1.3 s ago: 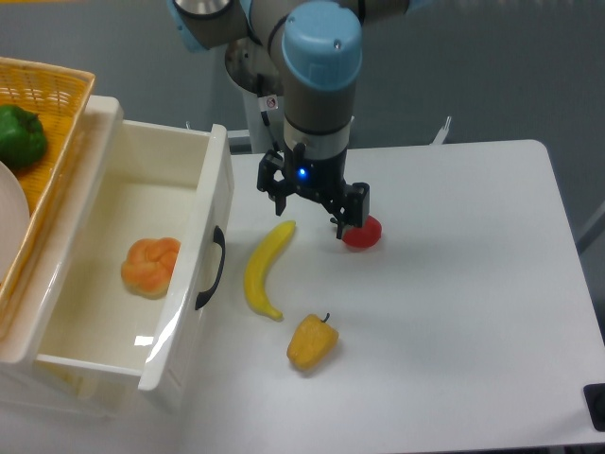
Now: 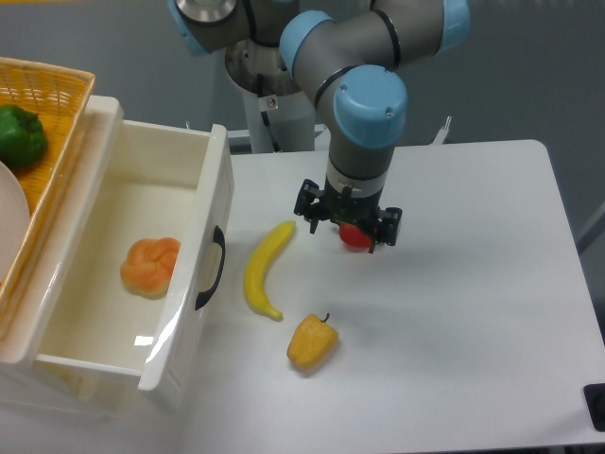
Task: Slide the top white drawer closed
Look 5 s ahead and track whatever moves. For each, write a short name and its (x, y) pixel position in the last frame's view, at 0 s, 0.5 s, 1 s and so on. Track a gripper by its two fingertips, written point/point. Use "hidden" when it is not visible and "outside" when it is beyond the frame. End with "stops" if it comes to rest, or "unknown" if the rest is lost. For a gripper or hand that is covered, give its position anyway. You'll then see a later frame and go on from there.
top white drawer: (132, 260) (132, 260) (132, 260) (132, 260) (132, 260) (132, 260) (132, 260) (132, 260) (132, 260) (127, 259) (117, 257)
orange bread roll: (150, 267) (150, 267) (150, 267) (150, 267) (150, 267) (150, 267) (150, 267) (150, 267) (150, 267) (146, 266) (136, 264)
gripper: (368, 246)/(315, 228) (383, 243)/(328, 233) (355, 255)/(300, 249) (340, 268)/(286, 265) (333, 276)/(280, 274) (318, 284)/(266, 282) (308, 286)/(256, 284) (302, 288)/(250, 284) (300, 287)/(248, 284) (290, 290)/(238, 285) (283, 291)/(230, 285)

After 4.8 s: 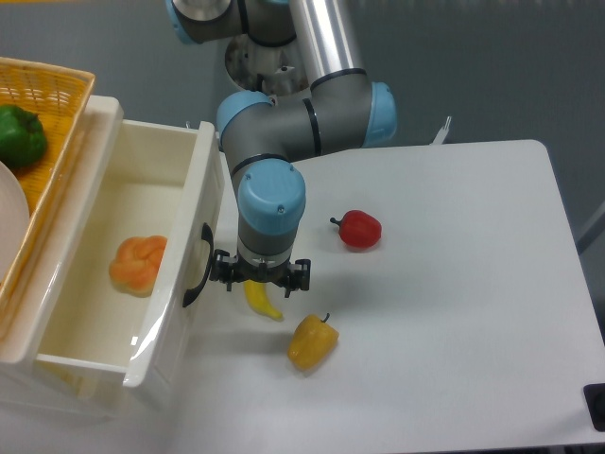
top white drawer: (121, 258) (105, 255) (81, 252) (62, 249) (54, 248) (53, 248) (51, 247) (49, 247) (49, 247) (49, 247) (57, 248)
orange bread roll: (140, 265) (125, 263) (103, 259) (88, 257) (81, 256) (80, 256) hidden hidden hidden hidden hidden
gripper: (285, 291)/(233, 286) (273, 292)/(221, 285) (245, 294)/(192, 283) (226, 297)/(173, 284) (218, 298)/(166, 284) (218, 298)/(166, 283) (213, 297)/(161, 282) (213, 297)/(161, 282) (252, 302)/(201, 286) (344, 292)/(292, 277) (413, 279)/(363, 257)

